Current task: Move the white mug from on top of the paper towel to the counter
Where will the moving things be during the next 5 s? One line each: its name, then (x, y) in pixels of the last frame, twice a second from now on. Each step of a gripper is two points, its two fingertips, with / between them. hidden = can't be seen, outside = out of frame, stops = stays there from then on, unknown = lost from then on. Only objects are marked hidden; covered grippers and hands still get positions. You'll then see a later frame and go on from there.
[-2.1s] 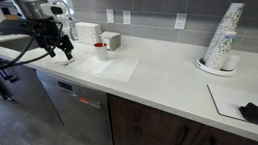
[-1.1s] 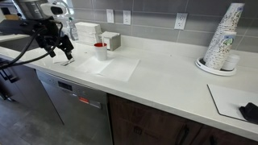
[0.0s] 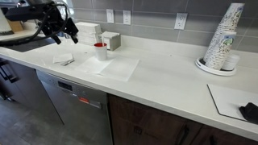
white mug with red interior: (101, 52) (101, 52) (101, 52) (101, 52) (101, 52) (101, 52) (101, 52) (101, 52) (101, 52) (103, 49) (111, 44)
gripper: (76, 43)/(61, 44) (85, 33)/(70, 37) (90, 37)/(77, 41) (94, 39)/(81, 43) (95, 39)/(83, 43) (96, 42)/(83, 46) (98, 42)/(87, 47) (99, 46)/(89, 50) (97, 50)/(94, 51) (97, 49)/(96, 50) (104, 39)/(103, 39)

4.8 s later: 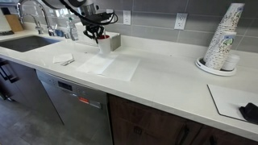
white mug with red interior: (104, 45) (121, 42) (132, 46) (138, 51) (142, 54) (145, 58) (147, 60) stops
gripper: (99, 43)/(98, 43) (116, 39)/(114, 40) (129, 45)/(128, 45) (130, 46)/(128, 46) (132, 50)/(131, 50) (139, 54)/(137, 55) (142, 56)/(141, 56) stops

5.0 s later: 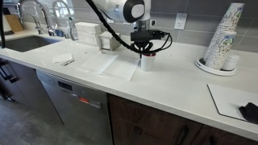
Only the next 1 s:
gripper: (143, 58)/(141, 58) (146, 55)/(140, 56) (146, 47)/(131, 47)

